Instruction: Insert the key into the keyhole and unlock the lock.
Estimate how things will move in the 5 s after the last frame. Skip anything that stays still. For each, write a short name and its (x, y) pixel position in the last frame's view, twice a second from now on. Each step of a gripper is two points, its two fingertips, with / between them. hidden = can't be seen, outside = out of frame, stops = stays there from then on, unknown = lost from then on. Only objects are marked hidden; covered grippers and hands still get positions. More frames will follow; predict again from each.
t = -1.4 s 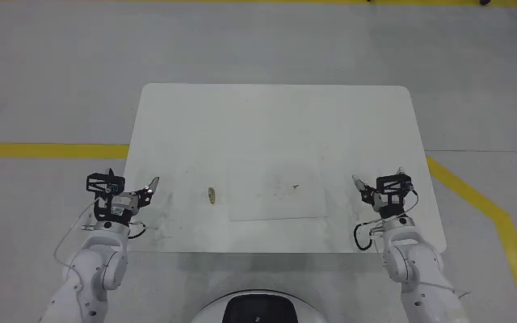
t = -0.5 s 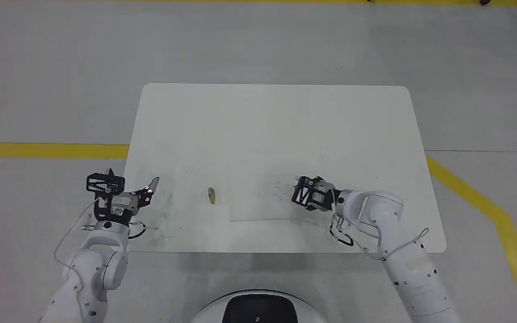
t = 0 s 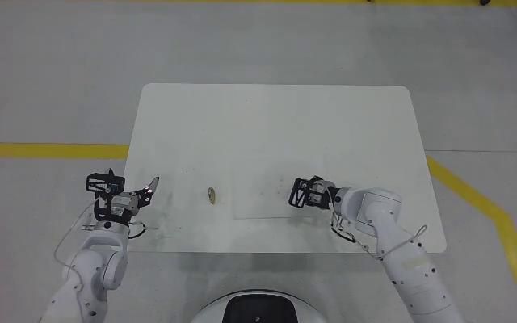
small metal key: hidden hidden (301, 168) (300, 168) (298, 167) (295, 167) (284, 167) (272, 167) (260, 169) stops
white sheet: (280, 187) (278, 181) (276, 176) (277, 179) (279, 187) (280, 194) stops
robot's left gripper: (107, 172)/(160, 179) (107, 172)/(160, 179) (107, 172)/(160, 179) (107, 172)/(160, 179) (107, 172)/(160, 179) (175, 159)/(213, 191) (211, 176)/(224, 218) (238, 172)/(226, 179) (251, 173)/(247, 180) (253, 173)/(252, 177) (254, 176)/(254, 177)
robot's right gripper: (295, 186)/(295, 185) (297, 177)/(297, 176) (301, 163)/(302, 163) (308, 159)/(308, 159) (310, 159)/(310, 159) (298, 163)/(298, 163) (292, 165)/(292, 165) (280, 159)/(280, 159) (264, 162)/(264, 162) stops

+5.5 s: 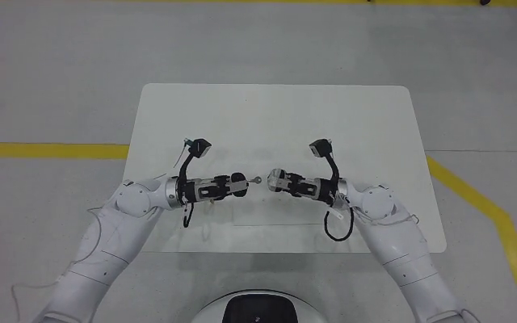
small metal key: (254, 180) (254, 186) (254, 188) (275, 168) (282, 161) (282, 161) (282, 161) (282, 161) (282, 161) (261, 149) (241, 146)
brass padlock: (212, 195) hidden hidden (212, 195) (212, 195) (212, 195) (212, 195) (217, 187) (219, 172) (228, 173) (234, 170)
robot's left gripper: (249, 183)/(249, 183) (250, 189)/(250, 189) (251, 191)/(251, 191) (225, 175)/(223, 184) (180, 189)/(213, 205) (196, 189)/(222, 196) (204, 189)/(213, 191) (214, 182)/(215, 182) (211, 165)/(211, 166) (224, 169)/(223, 169) (229, 165)/(229, 165)
robot's right gripper: (269, 181)/(268, 178) (260, 192)/(259, 189) (254, 190)/(254, 190) (281, 163)/(281, 163) (282, 162)/(282, 162) (282, 162)/(282, 162) (282, 162)/(282, 162) (282, 162)/(282, 162) (282, 162)/(282, 162) (266, 152)/(266, 152) (242, 144)/(242, 144)

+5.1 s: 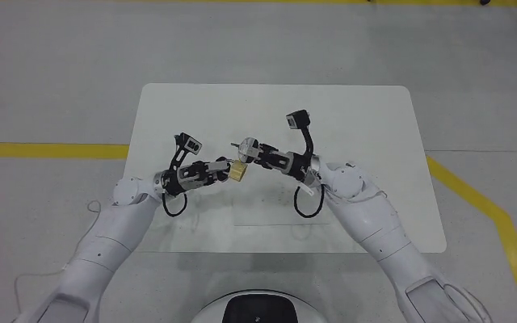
small metal key: (238, 145) (244, 146) (258, 133) hidden hidden hidden (267, 176) (267, 176) (267, 177) hidden (267, 176)
brass padlock: (235, 170) (225, 167) (231, 160) (240, 163) (250, 167) (258, 170) stops
robot's left gripper: (229, 163)/(229, 163) (225, 159)/(224, 158) (238, 149)/(238, 148) (243, 153)/(243, 152) (255, 160)/(255, 160) (264, 165)/(264, 165) (265, 166)/(265, 166) (267, 169)/(267, 169) (266, 168)/(265, 167) stops
robot's right gripper: (239, 147)/(239, 147) (251, 142)/(251, 142) (261, 137)/(261, 137) (264, 134)/(264, 134) (275, 158)/(275, 157) (273, 170)/(273, 169) (271, 178)/(272, 177) stops

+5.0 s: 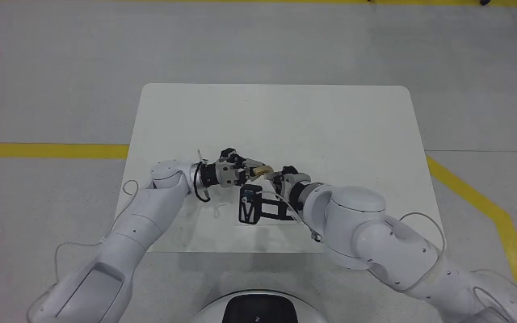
small metal key: (267, 176) (266, 175) hidden hidden hidden hidden hidden hidden (271, 162) (267, 178) hidden
brass padlock: (261, 170) (261, 170) (261, 172) (260, 170) (257, 162) (254, 158) (254, 160) (255, 161) (254, 164) (260, 172) (262, 175)
robot's left gripper: (265, 165)/(264, 165) (264, 165)/(264, 165) (265, 167)/(265, 167) (265, 167)/(265, 167) (260, 159)/(260, 158) (253, 146)/(253, 146) (256, 151)/(256, 150) (258, 153)/(257, 153) (257, 157)/(257, 156) (262, 165)/(262, 165) (264, 169)/(264, 168)
robot's right gripper: (273, 177)/(273, 177) (272, 176)/(272, 176) (272, 175)/(272, 175) (271, 176)/(271, 175) (259, 177)/(259, 177) (265, 168)/(266, 168) (269, 165)/(269, 165) (268, 160)/(268, 160) (273, 164)/(273, 164) (267, 182)/(267, 181) (265, 181)/(265, 180)

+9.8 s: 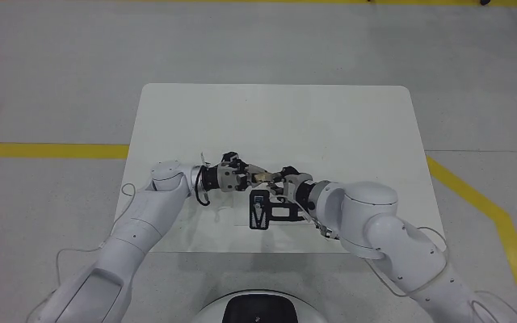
small metal key: hidden hidden hidden hidden hidden (266, 172) (265, 171) (264, 170) (260, 166) (254, 159) (248, 145)
brass padlock: (263, 177) (263, 176) (263, 176) (263, 175) (262, 173) (260, 170) (259, 167) (258, 164) (254, 159) (248, 151) (240, 138)
robot's left gripper: (267, 172)/(267, 172) (267, 172)/(267, 171) (267, 172)/(267, 171) (267, 172)/(267, 171) (267, 171)/(267, 171) (263, 164)/(263, 163) (263, 162)/(262, 162) (261, 157)/(261, 157) (261, 159)/(261, 159) (250, 145)/(249, 144) (242, 133)/(242, 132)
robot's right gripper: (269, 185)/(269, 173) (269, 181)/(269, 181) (268, 182)/(268, 181) (268, 180)/(268, 180) (268, 184)/(268, 172) (266, 184)/(268, 168) (260, 186)/(260, 185) (258, 181)/(258, 180) (257, 178)/(257, 177) (262, 190)/(264, 162) (251, 181)/(280, 133)

